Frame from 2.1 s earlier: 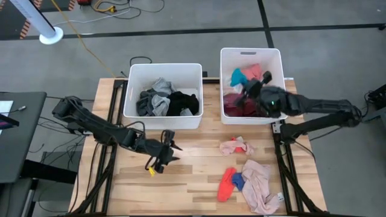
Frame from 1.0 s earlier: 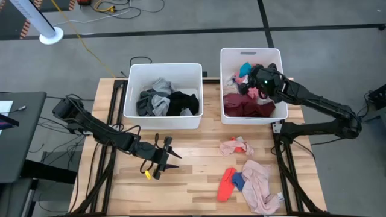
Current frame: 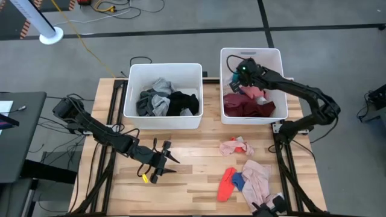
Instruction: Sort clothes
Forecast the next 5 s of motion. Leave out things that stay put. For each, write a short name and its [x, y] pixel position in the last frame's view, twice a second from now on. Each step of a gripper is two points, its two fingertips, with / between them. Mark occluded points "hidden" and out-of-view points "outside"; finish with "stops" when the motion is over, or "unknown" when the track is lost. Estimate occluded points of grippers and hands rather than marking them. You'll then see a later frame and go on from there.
pale pink sock: [235, 147] [235, 147] [235, 147] [235, 147] [235, 147] [235, 147] [235, 147] [235, 147] [235, 147] [229, 150] [222, 154]
robot's left gripper: [180, 164]/[177, 171] [180, 164]/[177, 171] [180, 164]/[177, 171] [180, 164]/[177, 171] [180, 164]/[177, 171] [180, 164]/[177, 171] [180, 164]/[177, 171] [180, 164]/[177, 171] [180, 164]/[177, 171] [182, 163]/[179, 171] [188, 154]/[186, 162]
robot's right gripper: [239, 77]/[239, 77] [236, 82]/[238, 81] [234, 87]/[239, 83] [236, 77]/[242, 73] [238, 102]/[241, 95] [240, 143]/[241, 134] [239, 152]/[241, 144] [243, 146]/[244, 140] [241, 145]/[242, 143] [234, 146]/[234, 146] [223, 148]/[223, 148]

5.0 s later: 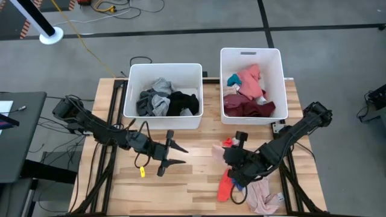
pale pink sock: [222, 154] [213, 156] [203, 162] [200, 160] [202, 159] [209, 148] [215, 124] [213, 111] [208, 109] [203, 106] [200, 104]
robot's left gripper: [188, 154]/[186, 162] [181, 152]/[180, 161] [175, 150]/[174, 163] [195, 154]/[191, 168] [206, 154]/[204, 159] [208, 148]/[208, 148] [214, 120]/[214, 120] [219, 103]/[219, 103] [214, 102]/[214, 102] [202, 100]/[202, 100] [199, 104]/[199, 104]
robot's right gripper: [223, 148]/[223, 148] [217, 151]/[217, 151] [207, 157]/[207, 157] [203, 156]/[203, 156] [207, 152]/[207, 152] [216, 147]/[216, 143] [227, 144]/[231, 131] [227, 147]/[232, 137] [233, 126]/[237, 118] [230, 118]/[232, 110] [226, 121]/[228, 113]

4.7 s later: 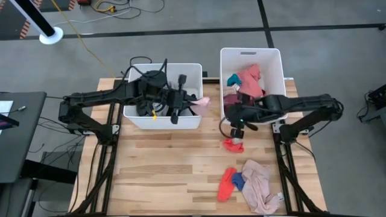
teal sock: [234, 80] [226, 83] [217, 84] [208, 84] stops
pale pink sock: [201, 105] [200, 104] [201, 101] [206, 99] [213, 98] [219, 98] [219, 106] [218, 115] [218, 118] stops
white bin of colorful clothes: [253, 86] [245, 88] [239, 90] [235, 92] stops
robot's left gripper: [200, 103]/[200, 103] [199, 104]/[199, 104] [199, 98]/[199, 98] [205, 98]/[205, 98] [208, 92]/[208, 92] [221, 93]/[221, 93] [220, 93]/[219, 102] [221, 106]/[216, 118] [210, 147]/[201, 156] [204, 166]/[195, 174] [204, 174]/[196, 183]
robot's right gripper: [227, 120]/[229, 112] [223, 121]/[223, 116] [213, 127]/[213, 126] [214, 132]/[214, 119] [224, 135]/[226, 120] [233, 159]/[233, 142] [235, 163]/[236, 146] [241, 168]/[242, 151] [242, 179]/[244, 163] [241, 188]/[245, 173] [238, 190]/[244, 176]

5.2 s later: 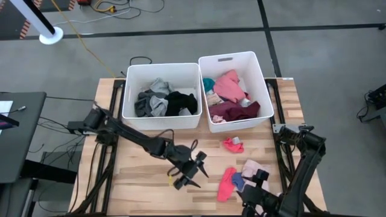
coral red sock: [227, 184] [227, 184] [227, 184] [227, 184] [226, 184] [223, 181] [219, 170] [214, 160] [209, 148] [206, 146] [205, 146]
robot's left gripper: [207, 178]/[200, 187] [217, 180]/[211, 189] [226, 184]/[221, 194] [225, 183]/[220, 191] [221, 186]/[219, 189] [217, 185]/[217, 185] [217, 177]/[217, 177] [215, 162]/[215, 162] [207, 145]/[207, 145] [205, 144]/[205, 144] [204, 144]/[204, 144]
robot's right gripper: [237, 190]/[243, 176] [237, 189]/[242, 175] [236, 188]/[241, 174] [237, 187]/[242, 173] [236, 186]/[241, 172] [235, 185]/[241, 172] [235, 186]/[240, 172] [222, 183]/[227, 169] [213, 167]/[218, 154] [207, 153]/[214, 142] [206, 142]/[208, 140]

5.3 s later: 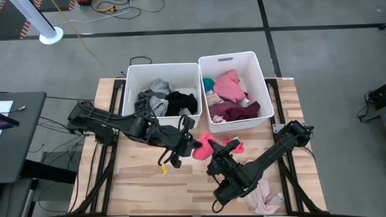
coral red sock: [204, 146] [213, 123] [223, 93] [226, 84] [228, 80] [231, 82] [234, 86] [234, 90] stops
robot's left gripper: [202, 144]/[201, 144] [186, 128]/[184, 137] [178, 145]/[175, 153] [179, 160]/[175, 168] [182, 165]/[178, 173] stops
robot's right gripper: [208, 140]/[208, 140] [218, 116]/[218, 116] [231, 87]/[231, 87] [236, 79]/[236, 79] [234, 77]/[234, 77] [237, 80]/[238, 80] [238, 86]/[240, 84] [236, 85]/[243, 79] [237, 101]/[241, 92] [237, 141]/[237, 130] [238, 155]/[240, 145]

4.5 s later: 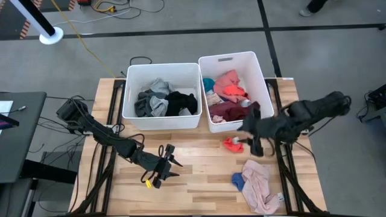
red sock with gray patch: [233, 145] [233, 145] [233, 145] [232, 145] [223, 149] [215, 153] [208, 156] [206, 156] [204, 156] [207, 144] [214, 124]
robot's left gripper: [182, 167]/[179, 175] [183, 166]/[180, 174] [185, 161]/[182, 169] [189, 162]/[187, 170] [192, 158]/[190, 166] [196, 156]/[195, 165] [198, 158]/[195, 170] [199, 150]/[198, 161] [198, 157]/[198, 157] [204, 156]/[204, 156] [214, 136]/[214, 136]
robot's right gripper: [237, 141]/[237, 130] [238, 155]/[240, 145] [235, 155]/[238, 146] [232, 153]/[236, 145] [230, 150]/[230, 149] [216, 157]/[216, 156] [208, 156]/[208, 155] [203, 157]/[203, 156] [202, 157]/[202, 157] [204, 165]/[206, 160] [213, 184]/[214, 174]

